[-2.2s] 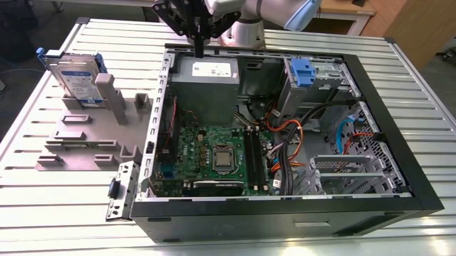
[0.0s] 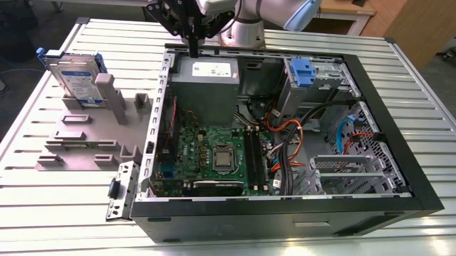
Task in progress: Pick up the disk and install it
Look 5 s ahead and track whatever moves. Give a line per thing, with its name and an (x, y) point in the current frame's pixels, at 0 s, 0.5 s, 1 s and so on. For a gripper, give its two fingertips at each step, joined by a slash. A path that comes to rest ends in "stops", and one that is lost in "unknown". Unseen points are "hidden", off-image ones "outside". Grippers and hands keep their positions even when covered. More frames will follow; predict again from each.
gripper: (195, 55)/(195, 55) (195, 55)/(195, 55) (192, 55)/(192, 55) (191, 55)/(191, 55) (189, 55)/(188, 55) (188, 55)/(187, 54) (187, 54)/(186, 54) (186, 54)/(185, 54) stops

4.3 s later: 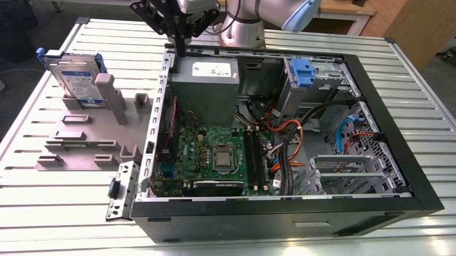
gripper: (183, 54)/(183, 54) (183, 54)/(182, 54) (182, 54)/(181, 54) (179, 54)/(179, 54) (177, 54)/(177, 54) (176, 54)/(175, 54) (174, 54)/(173, 54) (172, 54)/(171, 54) stops

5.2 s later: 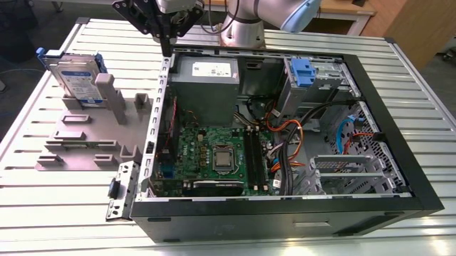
gripper: (169, 54)/(169, 54) (164, 53)/(164, 53) (164, 53)/(163, 53) (163, 53)/(163, 53) (161, 53)/(161, 53) (160, 53)/(159, 53) (158, 54)/(158, 54) stops

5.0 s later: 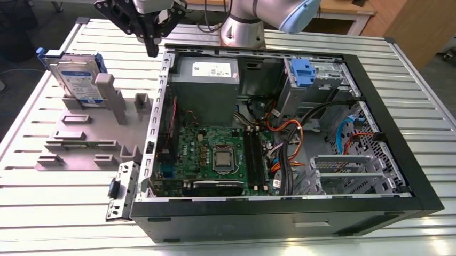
gripper: (155, 54)/(154, 54) (154, 54)/(154, 54) (151, 54)/(151, 54) (150, 54)/(150, 54) (149, 54)/(148, 54) (149, 54)/(148, 54) (148, 54)/(147, 54) stops

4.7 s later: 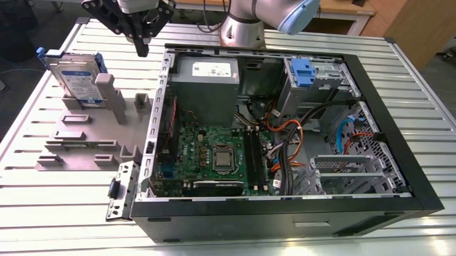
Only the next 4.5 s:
gripper: (145, 54)/(145, 54) (144, 54)/(144, 54) (144, 54)/(143, 54) (143, 53)/(143, 53) (143, 53)/(143, 53) (143, 52)/(143, 52) (140, 52)/(139, 52) (138, 52)/(137, 52) stops

